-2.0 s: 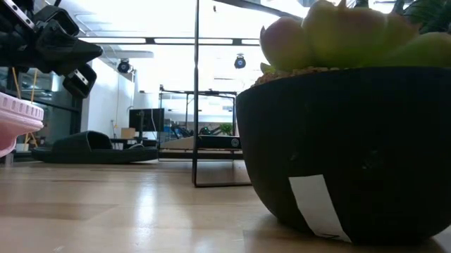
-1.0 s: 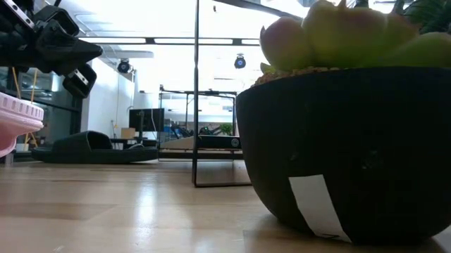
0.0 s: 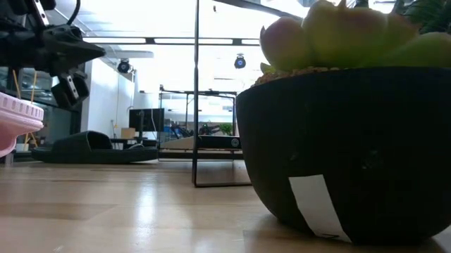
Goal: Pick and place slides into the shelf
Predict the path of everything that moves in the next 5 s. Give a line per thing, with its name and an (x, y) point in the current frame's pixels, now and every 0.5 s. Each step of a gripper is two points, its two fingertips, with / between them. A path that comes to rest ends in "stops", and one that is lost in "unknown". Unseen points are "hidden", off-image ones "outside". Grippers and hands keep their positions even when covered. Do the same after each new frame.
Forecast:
robot's left gripper: (105, 54)/(104, 54) (104, 49)/(104, 49) outside (108, 21)/(108, 21) (83, 27)/(83, 26) (58, 69)/(46, 38) (64, 106)/(49, 67) (60, 129)/(41, 81) (58, 138)/(37, 86) outside outside

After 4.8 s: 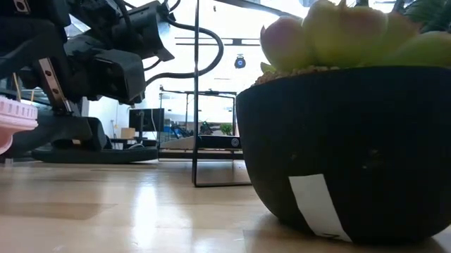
pink slide sandal: (12, 122) (14, 121) (15, 110) (26, 86) (61, 69) (111, 70) (182, 32) (202, 28) (198, 48) (184, 58) (204, 41)
robot's left gripper: outside outside outside outside (92, 45)/(88, 33) (151, 33)/(150, 25) outside outside (200, 13)/(202, 7) (194, 24)/(196, 20) (210, 16)/(212, 12)
robot's right gripper: (344, 75)/(344, 75) (344, 75)/(344, 75) (344, 75)/(344, 75) (344, 75)/(344, 75) (343, 76)/(343, 76) (343, 78)/(343, 78) (343, 77)/(343, 77) (343, 68)/(343, 68) (343, 70)/(343, 70) (343, 79)/(343, 79) (342, 61)/(342, 61)

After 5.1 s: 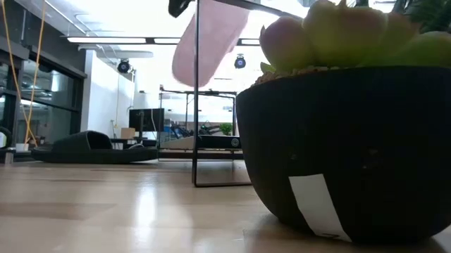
robot's left gripper: (219, 0)/outside outside outside outside outside outside outside outside outside outside outside
robot's right gripper: (344, 47)/(344, 48) (355, 14)/(348, 32) outside/(351, 13) outside outside outside outside outside outside outside outside

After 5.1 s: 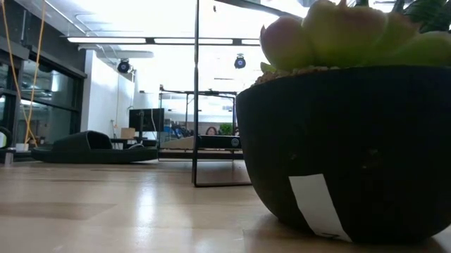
pink slide sandal: hidden (345, 8) (296, 21) (262, 40) (242, 59) (232, 71) (220, 86) (207, 101) (209, 111) (207, 118) (205, 124)
robot's right gripper: outside outside (292, 2)/(292, 2) (257, 24)/(257, 24) (233, 47)/(233, 47) (220, 57)/(220, 57) (206, 77)/(206, 77) (196, 92)/(196, 92) (195, 100)/(195, 100) (190, 115)/(190, 115) (190, 115)/(190, 116)

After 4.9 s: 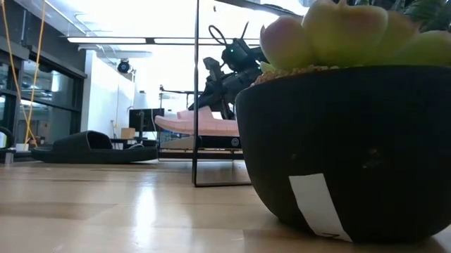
robot's left gripper: outside outside outside outside outside outside outside outside outside (147, 12)/(147, 12) (135, 59)/(138, 53)
robot's right gripper: (191, 116)/(191, 116) (189, 114)/(191, 119) (189, 119)/(191, 123) (188, 117)/(190, 122) (188, 122)/(191, 126) (188, 120)/(191, 124) (186, 117)/(189, 121) (182, 112)/(185, 116) (187, 116)/(190, 119) (185, 114)/(188, 117) (182, 110)/(184, 114)

